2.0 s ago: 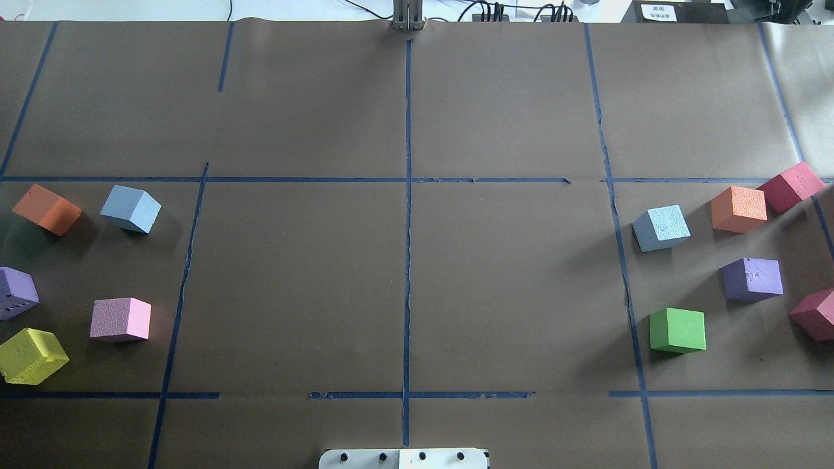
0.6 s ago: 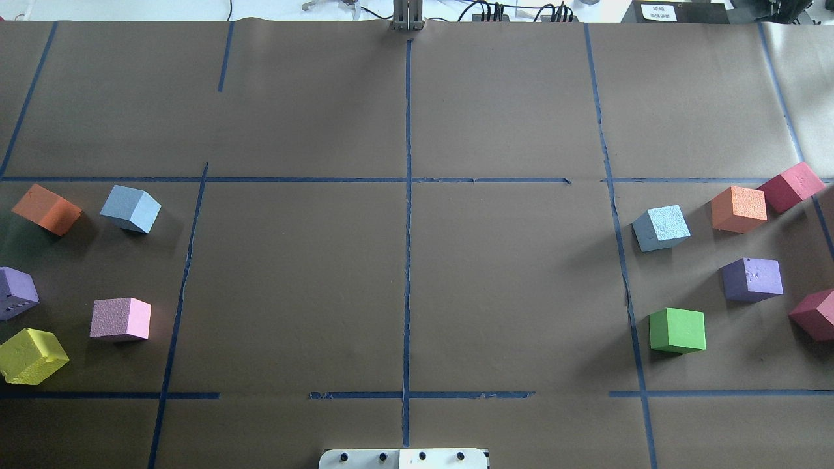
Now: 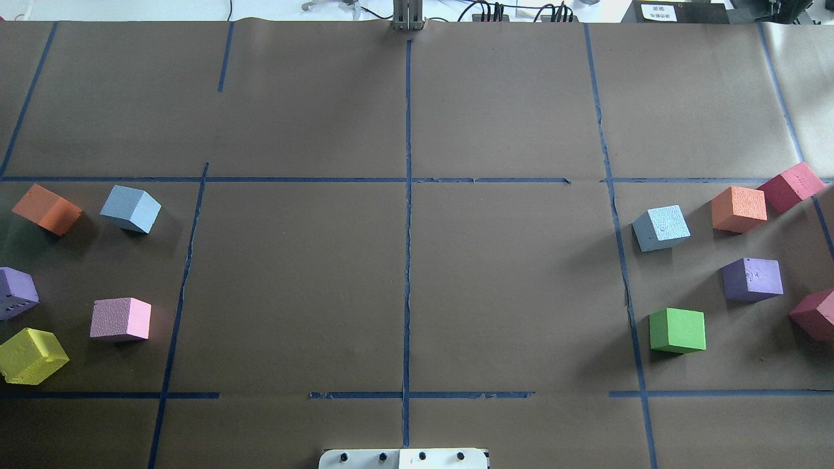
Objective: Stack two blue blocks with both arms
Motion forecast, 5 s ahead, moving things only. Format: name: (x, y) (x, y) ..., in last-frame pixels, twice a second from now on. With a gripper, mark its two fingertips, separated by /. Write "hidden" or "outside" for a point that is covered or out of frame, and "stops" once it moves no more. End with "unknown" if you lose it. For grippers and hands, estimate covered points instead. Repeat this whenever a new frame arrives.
light blue block: (661, 228) (661, 228) (661, 228) (661, 228) (661, 228) (661, 226) (665, 216) (581, 193) (502, 195) (435, 210) (401, 222)
robot's right gripper: outside (756, 172)/(803, 169) (678, 206)/(724, 202) (653, 222)/(697, 214) (641, 235)/(683, 226) (644, 240)/(675, 232) (647, 220)/(674, 215) (580, 188)/(610, 183) (437, 200)/(469, 199) (381, 219)/(411, 219) (383, 229)/(412, 229)

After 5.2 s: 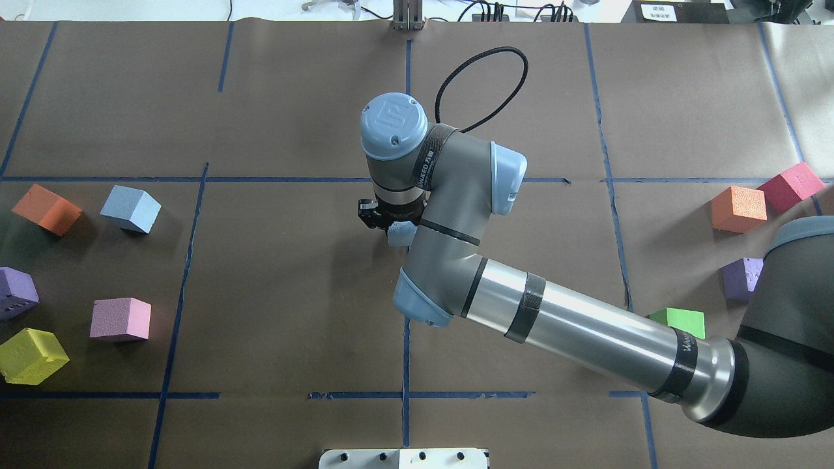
robot's left gripper: outside outside outside outside outside outside/(17, 174) (51, 178)/(101, 186) (85, 195)/(130, 203) (101, 204)/(146, 212) (118, 209)/(149, 215) (126, 196)/(156, 201)
robot's right gripper: (387, 233)/(416, 232) (387, 236)/(422, 235) (379, 223)/(427, 223) (385, 189)/(440, 192) (469, 128)/(530, 133) (654, 80)/(711, 74) (782, 94)/(833, 83) (833, 112)/outside outside outside outside

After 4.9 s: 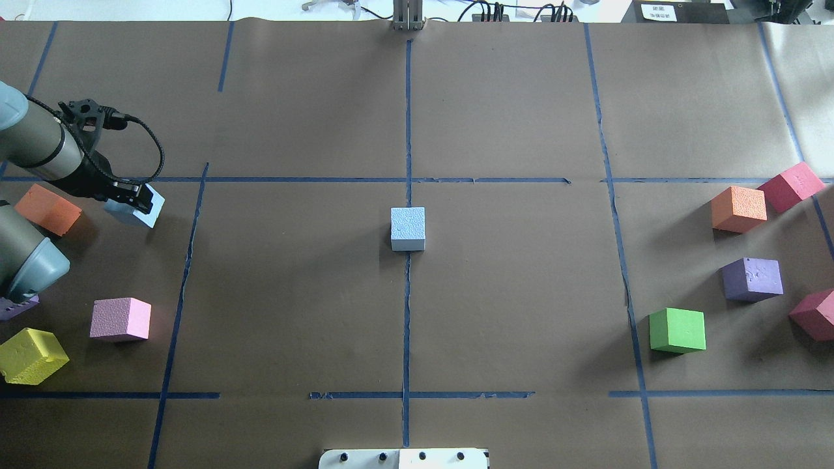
light blue block: (134, 203) (202, 174) (307, 183) (373, 191) (402, 200) (408, 210) stops
robot's left gripper: (123, 200)/(152, 204) (175, 169)/(208, 173) (293, 183)/(325, 181) (365, 189)/(395, 187) (387, 202)/(416, 200) (394, 212)/(422, 212) (393, 213)/(421, 212) (384, 212)/(426, 211) (383, 206)/(434, 203) (335, 187)/(391, 184) (201, 145)/(260, 148)

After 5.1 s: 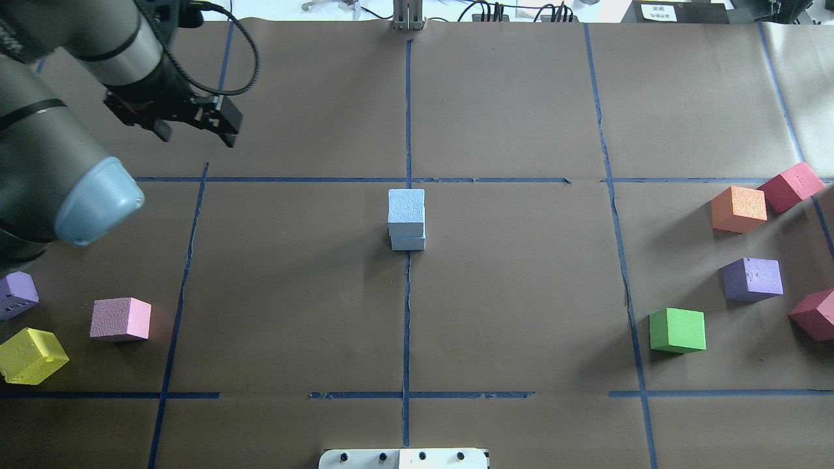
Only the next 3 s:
robot's left gripper: (180, 139)/(239, 144) (9, 112)/(70, 125) outside outside outside outside outside

